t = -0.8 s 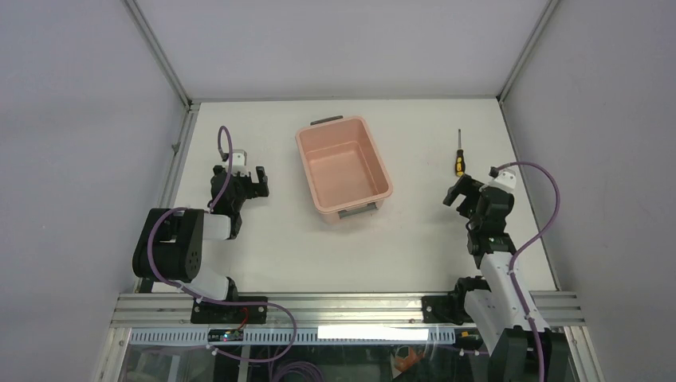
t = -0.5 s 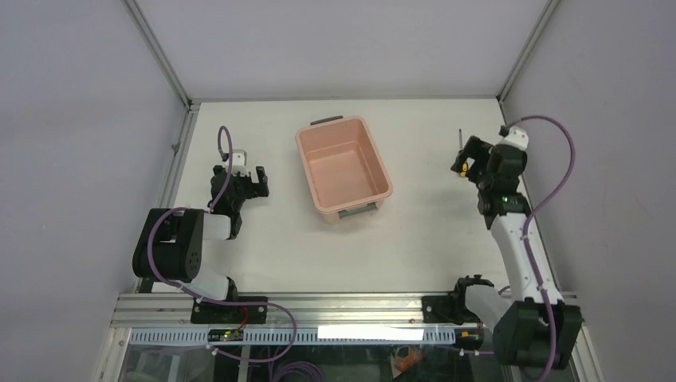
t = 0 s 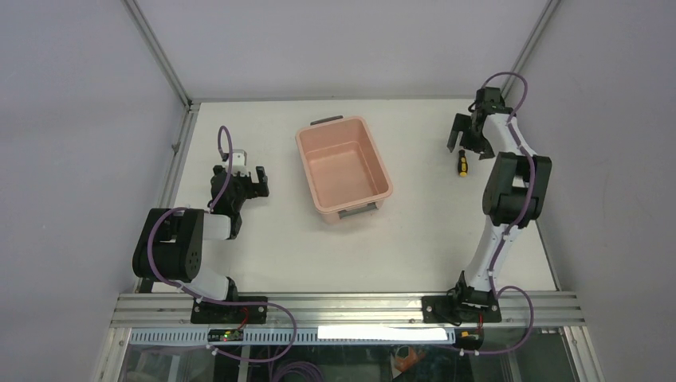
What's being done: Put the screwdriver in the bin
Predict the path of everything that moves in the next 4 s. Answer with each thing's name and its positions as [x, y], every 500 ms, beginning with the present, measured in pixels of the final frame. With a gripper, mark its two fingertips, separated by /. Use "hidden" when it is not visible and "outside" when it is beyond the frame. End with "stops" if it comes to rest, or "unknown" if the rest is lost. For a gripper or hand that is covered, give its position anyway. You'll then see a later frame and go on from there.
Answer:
black and yellow screwdriver: [462, 155] [462, 153] [475, 136] [403, 122] [352, 160] [346, 178] stops
right gripper: [450, 151]/[482, 158] [454, 160]/[468, 163] [467, 145]/[478, 147] [398, 136]/[410, 138] [348, 170]/[360, 170] [341, 188]/[357, 186] [349, 169]/[369, 167] [392, 126]/[412, 125] [443, 116]/[463, 118]

